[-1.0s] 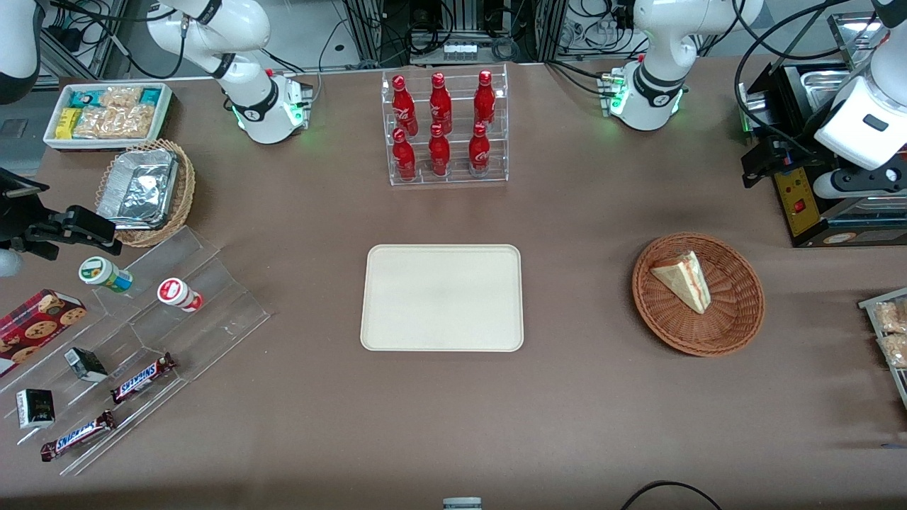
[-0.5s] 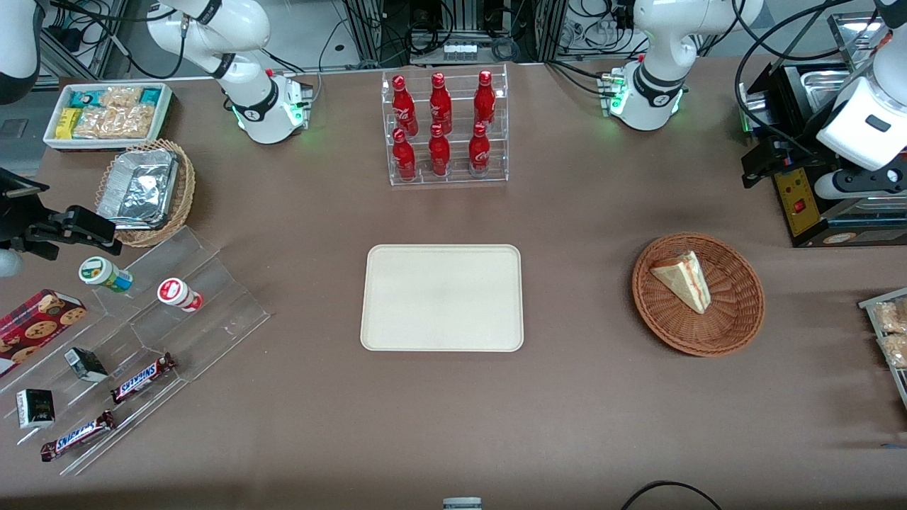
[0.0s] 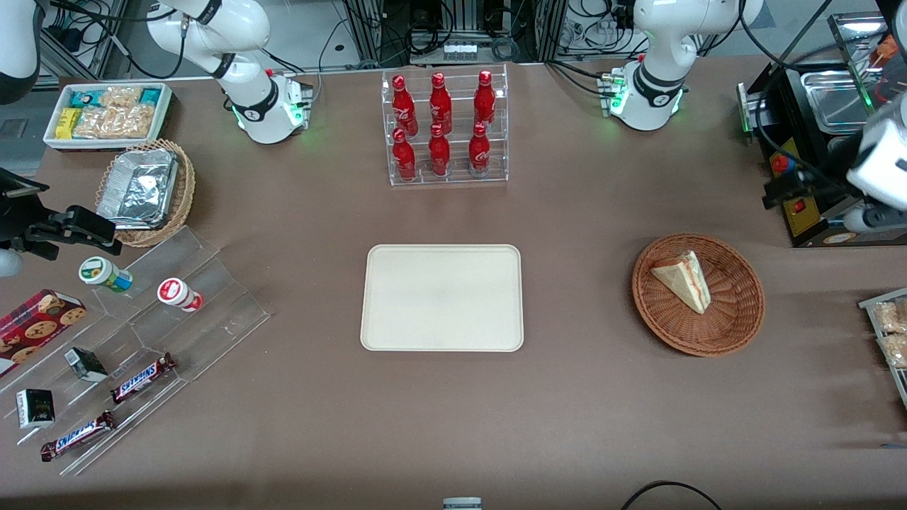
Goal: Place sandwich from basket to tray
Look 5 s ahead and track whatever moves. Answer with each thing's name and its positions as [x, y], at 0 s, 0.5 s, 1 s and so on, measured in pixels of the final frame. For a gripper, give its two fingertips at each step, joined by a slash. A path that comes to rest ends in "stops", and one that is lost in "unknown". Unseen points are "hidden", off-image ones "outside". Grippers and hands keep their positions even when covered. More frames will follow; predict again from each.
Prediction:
triangular sandwich: [683, 281] [683, 281] [683, 281] [683, 281] [683, 281] [683, 281] [683, 281] [647, 281] [610, 281] [584, 281] hidden
gripper: [768, 202]/[823, 195] [766, 243]/[810, 228] [734, 270]/[773, 254] [696, 285]/[728, 265] [686, 287]/[716, 267] [677, 284]/[706, 264] [676, 282]/[693, 268] [684, 277]/[694, 270] [653, 283]/[666, 278] [555, 277]/[569, 276] [504, 275]/[516, 275]

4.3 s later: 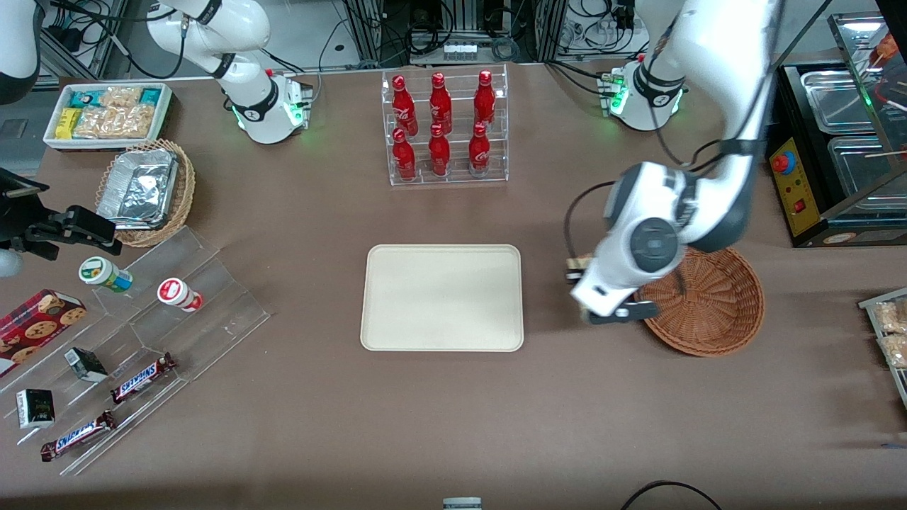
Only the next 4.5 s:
triangular sandwich: [584, 281] hidden hidden hidden hidden [488, 296] stops
gripper: [585, 280]/[599, 278] [511, 273]/[523, 273] [491, 283]/[504, 284] [485, 287]/[499, 288] [482, 290]/[501, 290] [501, 304]/[543, 298] [599, 297]/[645, 284] [706, 269]/[756, 257] [737, 215]/[792, 207] [740, 196]/[799, 193]

